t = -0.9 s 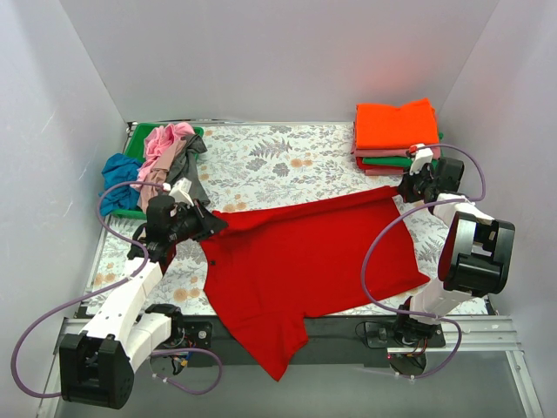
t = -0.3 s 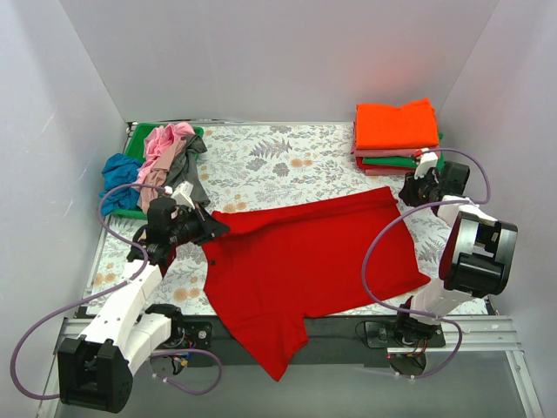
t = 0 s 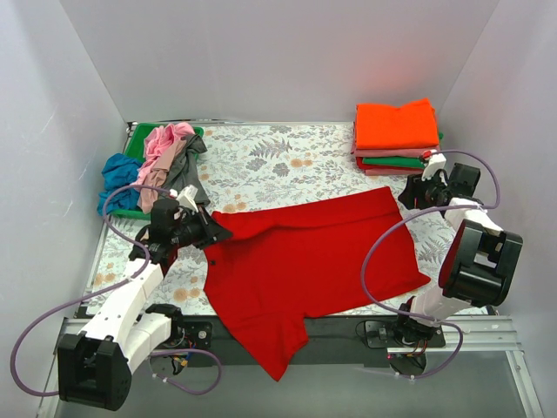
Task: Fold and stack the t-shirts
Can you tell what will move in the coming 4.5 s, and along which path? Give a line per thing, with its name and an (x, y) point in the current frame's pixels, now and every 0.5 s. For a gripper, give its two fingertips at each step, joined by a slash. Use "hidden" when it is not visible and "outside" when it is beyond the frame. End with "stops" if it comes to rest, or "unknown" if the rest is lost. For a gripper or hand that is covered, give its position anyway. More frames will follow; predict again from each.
robot's left gripper: (232, 234)/(233, 233) (236, 247)/(237, 246) (238, 264)/(239, 263) (234, 241)/(251, 235) (244, 233)/(260, 229) (255, 241)/(264, 239) (265, 251)/(273, 251) (274, 261)/(285, 260) (265, 243)/(278, 243) (264, 246)/(278, 245)

